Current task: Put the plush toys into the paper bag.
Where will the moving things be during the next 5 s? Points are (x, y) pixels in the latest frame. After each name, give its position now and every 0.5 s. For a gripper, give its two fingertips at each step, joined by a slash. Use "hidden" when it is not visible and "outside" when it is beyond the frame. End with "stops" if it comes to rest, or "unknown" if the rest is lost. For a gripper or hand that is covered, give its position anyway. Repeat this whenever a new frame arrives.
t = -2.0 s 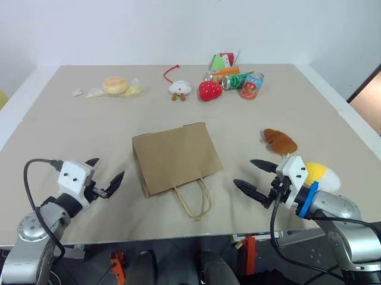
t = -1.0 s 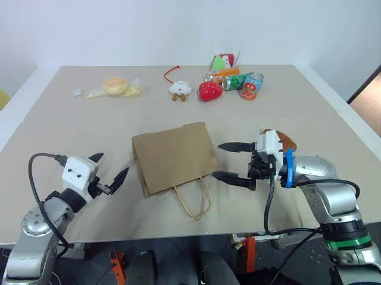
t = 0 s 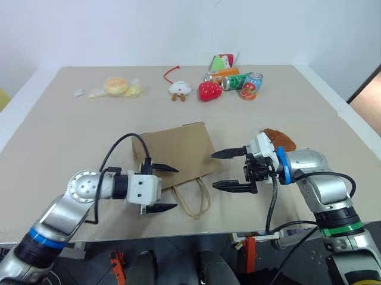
brown paper bag: (176, 159) (174, 157) (172, 147) (173, 141) (168, 141) (173, 135) (177, 131) (176, 131) (170, 132) (167, 135) (168, 135)
brown chicken wing plush: (279, 141) (279, 141) (279, 141) (279, 141) (279, 141) (279, 141) (279, 141) (279, 141) (279, 141) (279, 141) (273, 137)
left gripper: (179, 172)/(177, 205) (196, 175)/(193, 193) (189, 146)/(190, 149) (191, 122)/(193, 125) (191, 120)/(193, 122) (188, 90)/(190, 93) (207, 78)/(210, 80) (194, 71)/(198, 73) (179, 95)/(182, 98) (181, 109)/(184, 111) (182, 106)/(184, 109)
right gripper: (211, 156)/(212, 185) (214, 156)/(212, 185) (215, 154)/(213, 183) (190, 150)/(189, 154) (180, 156)/(179, 159) (179, 163)/(178, 166) (180, 162)/(179, 165) (180, 159)/(179, 162) (203, 135)/(194, 147) (269, 117)/(251, 128) (272, 134)/(264, 142)

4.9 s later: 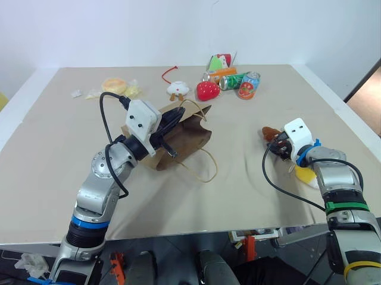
brown paper bag: (168, 135) (168, 134) (167, 133) (167, 132) (168, 129) (166, 129) (165, 130) (165, 128) (163, 126) (160, 124) (162, 127)
brown chicken wing plush: (278, 140) (252, 125) (213, 124) (181, 125) (177, 134) (174, 136) (173, 136) (172, 135) (171, 135) hidden (171, 133)
yellow and white plush: (316, 175) (314, 173) (316, 174) (317, 175) (317, 175) (316, 174) (320, 170) (247, 149) (187, 128) (164, 124) (153, 137)
left gripper: (182, 107)/(185, 109) (181, 105)/(183, 106) (180, 100)/(182, 102) (180, 97)/(182, 99) (176, 97)/(178, 99) (175, 98)/(178, 100) (176, 98)/(178, 100) (171, 93)/(174, 95) stops
right gripper: (276, 136)/(268, 145) (253, 125)/(248, 128) (213, 125)/(209, 128) (180, 120)/(175, 131) (221, 111)/(210, 131) (298, 148)/(281, 163) (315, 162)/(306, 168) (243, 145)/(237, 151) (183, 126)/(178, 132) (167, 118)/(161, 126) (181, 111)/(172, 132)

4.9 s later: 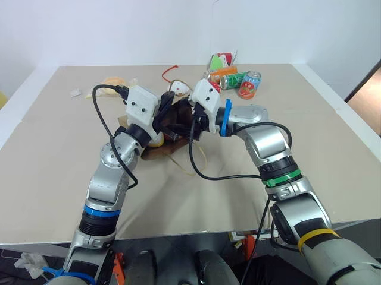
brown paper bag: (162, 128) (161, 126) (162, 127) (172, 131) (183, 134) (191, 137) (191, 138) (189, 138) stops
brown chicken wing plush: (171, 134) (170, 132) (171, 133) (182, 133) (193, 133) (202, 133) (201, 134) (199, 134) hidden hidden hidden
yellow and white plush: (154, 137) (151, 138) (152, 138) (163, 140) (173, 143) (182, 146) (181, 146) (179, 146) hidden hidden hidden
left gripper: (172, 91)/(174, 93) (170, 91)/(172, 93) (171, 92)/(173, 94) (176, 91)/(179, 93) (182, 89)/(185, 91) (186, 90)/(189, 91) (168, 77)/(189, 93) (157, 105)/(177, 126) (153, 123)/(172, 146) (153, 124)/(172, 148) (157, 124)/(175, 147)
right gripper: (174, 106)/(166, 126) (205, 133)/(196, 156) (197, 154)/(195, 157) (205, 143)/(203, 148) (212, 132)/(210, 138) (222, 107)/(216, 118) (257, 99)/(244, 115) (217, 137)/(212, 150) (180, 148)/(178, 159) (169, 145)/(168, 152) (168, 147)/(168, 152)

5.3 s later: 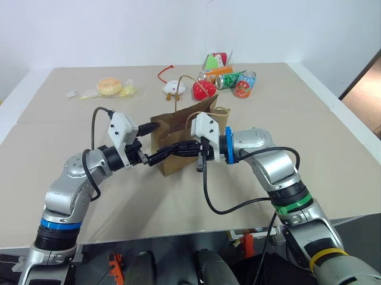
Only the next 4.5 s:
brown paper bag: (187, 136) (187, 134) (186, 135) (186, 135) (186, 135) (188, 137) (189, 142) (196, 160) (204, 180) (202, 176)
left gripper: (160, 124)/(177, 146) (156, 116)/(174, 140) (148, 113)/(168, 136) (148, 117)/(166, 139) (151, 117)/(167, 136) (158, 127)/(165, 133) (163, 129)/(164, 132) (170, 139)/(171, 141) (176, 168)/(177, 170) (167, 142)/(169, 170)
right gripper: (168, 147)/(168, 152) (167, 147)/(167, 151) (162, 144)/(162, 148) (161, 142)/(161, 146) (161, 142)/(161, 146) (165, 139)/(164, 145) (189, 123)/(185, 137) (258, 92)/(252, 120) (258, 95)/(254, 122) (242, 107)/(246, 134)

